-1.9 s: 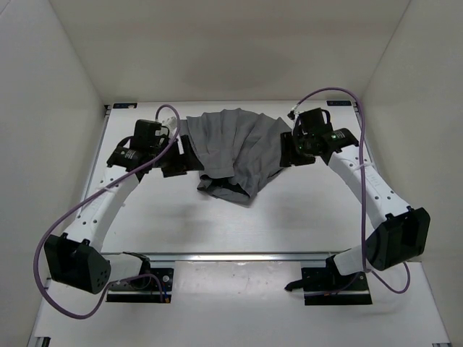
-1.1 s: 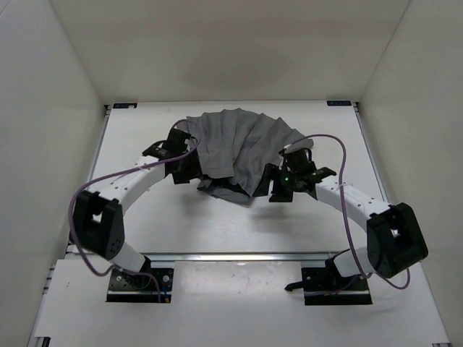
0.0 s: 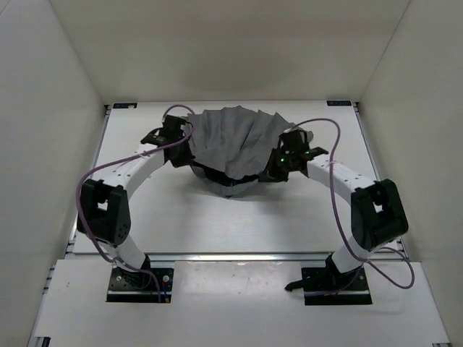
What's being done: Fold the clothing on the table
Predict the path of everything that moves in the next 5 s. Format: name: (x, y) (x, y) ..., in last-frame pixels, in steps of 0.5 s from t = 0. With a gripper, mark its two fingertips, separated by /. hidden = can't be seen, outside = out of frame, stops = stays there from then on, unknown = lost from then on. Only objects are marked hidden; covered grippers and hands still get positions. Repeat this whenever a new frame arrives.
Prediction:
grey pleated skirt: (237, 145) (232, 157) (228, 180) (226, 189) (226, 189) (226, 189) (227, 181) (228, 170) (228, 173) (228, 170) (230, 150)
robot's left gripper: (191, 162)/(191, 162) (180, 182)/(180, 182) (175, 219)/(179, 218) (174, 225)/(189, 221) (175, 233)/(190, 227) (179, 236)/(185, 233) (182, 225)/(182, 225) (181, 214)/(181, 214) (181, 219)/(181, 219) (184, 182)/(184, 182) (187, 156)/(187, 156)
robot's right gripper: (260, 179)/(260, 179) (281, 178)/(281, 178) (279, 221)/(279, 221) (275, 220)/(287, 222) (273, 227)/(282, 230) (270, 234)/(273, 235) (273, 229)/(273, 229) (276, 214)/(276, 214) (272, 217)/(272, 217) (275, 182)/(275, 182) (280, 154)/(280, 154)

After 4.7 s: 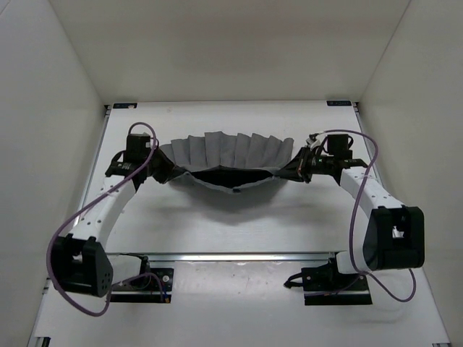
grey pleated skirt: (228, 162) (230, 144) (229, 151) (228, 181) (224, 171) (217, 168) (210, 165) (210, 165) (210, 165) (215, 161) (222, 159)
robot's left gripper: (183, 170)/(183, 170) (188, 152)/(188, 152) (188, 160)/(188, 160) (182, 191)/(182, 191) (176, 159)/(176, 159) (177, 153)/(177, 151) (171, 144)/(177, 131) (164, 148)/(178, 141) (166, 156)/(181, 151) (175, 148)/(175, 148) (183, 154)/(183, 154)
robot's right gripper: (277, 174)/(277, 174) (281, 146)/(281, 146) (273, 162)/(273, 162) (275, 193)/(275, 193) (285, 136)/(285, 136) (274, 122)/(275, 123) (251, 129)/(257, 131) (246, 138)/(252, 138) (235, 146)/(240, 146) (246, 142)/(246, 142) (265, 149)/(265, 149)

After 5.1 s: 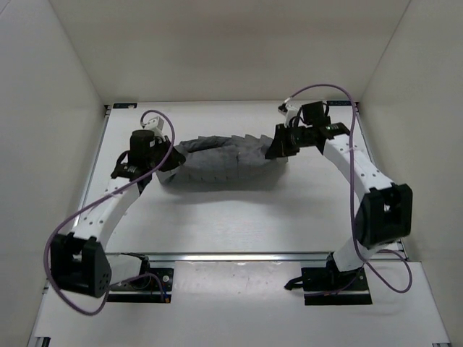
grey pleated skirt: (223, 159) (225, 177) (227, 190) (227, 192) (227, 192) (229, 190) (234, 187) (235, 181) (234, 177) stops
robot's left gripper: (183, 157)/(184, 157) (176, 168)/(177, 168) (183, 175)/(183, 175) (174, 169)/(184, 162) (192, 155)/(192, 155) (206, 198)/(206, 198) (211, 181)/(211, 181) (222, 151)/(222, 151) (209, 147)/(210, 146) (217, 191)/(217, 191) (213, 186)/(214, 186)
robot's right gripper: (265, 156)/(266, 156) (267, 172)/(267, 172) (269, 172)/(269, 172) (266, 167)/(270, 168) (267, 159)/(267, 159) (262, 189)/(262, 189) (260, 197)/(260, 197) (226, 214)/(226, 214) (237, 175)/(237, 175) (246, 198)/(246, 198) (233, 224)/(244, 207)

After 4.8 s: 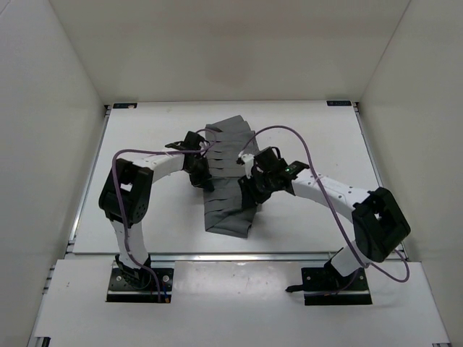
grey pleated skirt: (231, 176) (231, 176) (231, 176) (233, 180) (234, 181) (230, 181) (228, 180) (226, 177) (225, 173) (224, 172) (221, 174)
robot's left gripper: (213, 188)/(214, 188) (214, 186)/(215, 186) (213, 187)/(214, 186) (211, 183)/(212, 183) (216, 184)/(216, 183) (209, 199)/(210, 199) (205, 173)/(207, 172) (205, 189)/(206, 189) (203, 191)/(204, 191) (207, 193)/(208, 192) (203, 191)/(203, 191)
robot's right gripper: (243, 207)/(247, 203) (232, 227)/(241, 205) (232, 229)/(240, 208) (238, 226)/(238, 226) (236, 226)/(236, 226) (237, 182)/(237, 182) (238, 179)/(238, 179) (234, 161)/(234, 161) (223, 145)/(223, 145) (206, 142)/(206, 142) (203, 153)/(203, 153)

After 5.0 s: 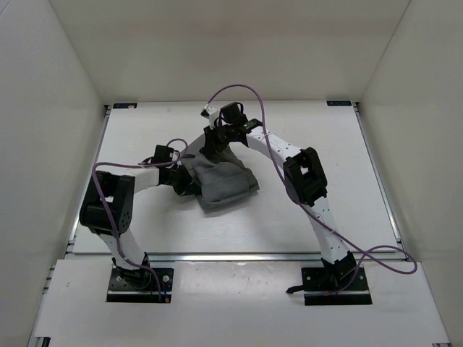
grey pleated skirt: (221, 174) (220, 174) (218, 171) (219, 170) (221, 170) (218, 172) (216, 174) (215, 174) (213, 174) stops
robot's left gripper: (203, 191)/(203, 191) (195, 171)/(195, 170) (197, 182)/(197, 181) (201, 184)/(201, 184) (205, 189)/(206, 189) (201, 193)/(202, 193) (194, 178)/(196, 176) (197, 160)/(199, 158) (187, 184)/(188, 183) stops
robot's right gripper: (203, 153)/(203, 153) (203, 151)/(203, 151) (205, 137)/(205, 137) (200, 136)/(200, 136) (198, 147)/(198, 147) (193, 153)/(201, 146) (218, 101)/(233, 92) (258, 150)/(259, 150) (249, 191)/(254, 193) (232, 187)/(239, 194) (223, 185)/(223, 185)

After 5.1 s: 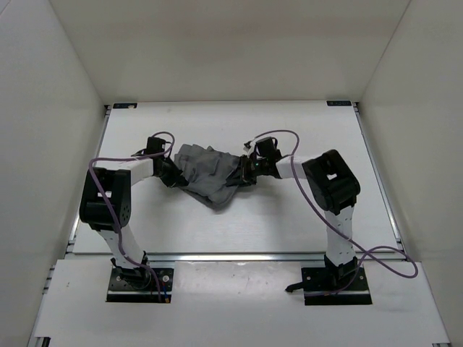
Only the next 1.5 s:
grey pleated skirt: (210, 174) (224, 166) stops
robot's left gripper: (187, 183)/(188, 183) (197, 194)/(198, 193) (195, 171)/(196, 170) (193, 174)/(201, 168)
robot's right gripper: (228, 185)/(228, 185) (254, 166)/(263, 166) (255, 150)/(266, 149) (256, 169)/(269, 167)

